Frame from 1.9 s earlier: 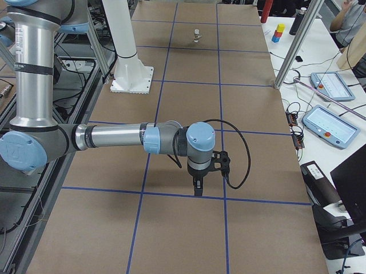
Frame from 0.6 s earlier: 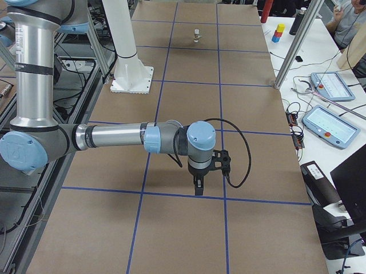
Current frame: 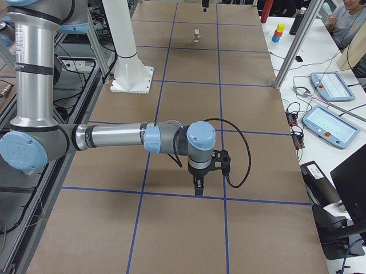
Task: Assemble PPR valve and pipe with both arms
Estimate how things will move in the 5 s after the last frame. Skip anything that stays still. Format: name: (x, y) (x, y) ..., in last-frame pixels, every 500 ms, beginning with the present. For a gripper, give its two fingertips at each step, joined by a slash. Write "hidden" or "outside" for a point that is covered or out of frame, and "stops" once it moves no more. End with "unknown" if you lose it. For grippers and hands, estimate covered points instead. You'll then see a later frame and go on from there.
white PPR valve: (197, 36) (197, 36) (197, 36) (197, 36) (197, 36) (197, 36) (198, 36) (199, 47) (199, 64) (199, 79) (200, 78)
robot's left gripper: (207, 9)/(205, 13) (201, 23)/(199, 28) (197, 30)/(195, 35) (197, 32)/(195, 37) (197, 33)/(195, 38) (197, 35)/(196, 38) (197, 34)/(196, 37) (197, 45)/(196, 48) (195, 65)/(195, 69) (199, 78)/(200, 82) (201, 77)/(202, 81)

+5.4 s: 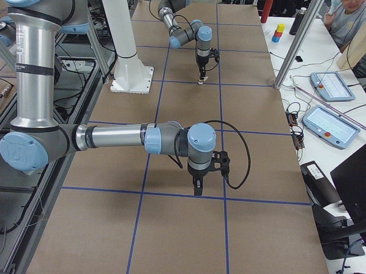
robot's left gripper: (201, 76)/(202, 80) (201, 75)/(202, 80) (202, 71)/(203, 78) (203, 56)/(203, 64) (205, 32)/(202, 38) (210, 9)/(204, 14) (209, 3)/(203, 7) stops
robot's right gripper: (196, 171)/(197, 191) (196, 171)/(197, 191) (196, 171)/(197, 191) (196, 169)/(197, 189) (197, 158)/(197, 177) (197, 143)/(195, 160) (193, 138)/(190, 154) (186, 136)/(184, 151) (183, 134)/(181, 148) (181, 134)/(179, 146) (180, 138)/(179, 148)

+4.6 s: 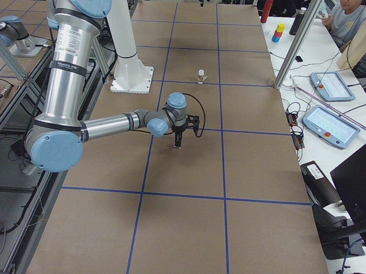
small metal pipe fitting: (177, 145) (178, 143) (179, 141) (182, 129) (189, 106) (195, 83) (199, 70) (199, 68) stops
robot's left gripper: (208, 3)/(202, 8) (208, 3)/(202, 8) (208, 3)/(202, 8) (208, 1)/(202, 6) outside outside stops
robot's right gripper: (180, 134)/(179, 146) (180, 138)/(179, 148) (180, 141)/(180, 145) (187, 129)/(186, 133) (199, 101)/(198, 105) (200, 75)/(199, 78) (203, 64)/(202, 67) (204, 62)/(202, 65) (203, 64)/(202, 66) stops

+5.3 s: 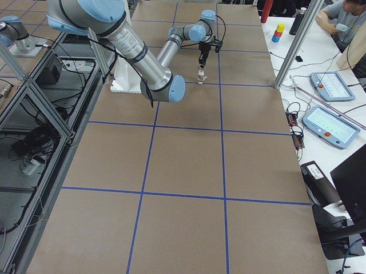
robot's right gripper: (203, 66)/(202, 68) (203, 67)/(202, 69) (203, 67)/(202, 69) (203, 68)/(202, 70) (204, 67)/(202, 71) (205, 66)/(201, 74) (209, 64)/(204, 72) (226, 62)/(222, 72) (241, 87)/(242, 98) (239, 127)/(245, 141) (220, 167)/(226, 186)

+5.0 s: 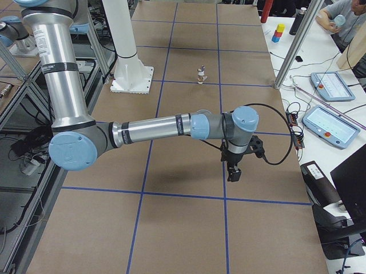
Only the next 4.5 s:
robot's right gripper: (220, 166)/(226, 185) (212, 179)/(217, 200) (212, 178)/(215, 199) (213, 177)/(216, 198) (212, 178)/(215, 199) (211, 178)/(214, 199) (211, 177)/(214, 198) (208, 177)/(210, 198) (205, 177)/(207, 198) (204, 176)/(206, 197)

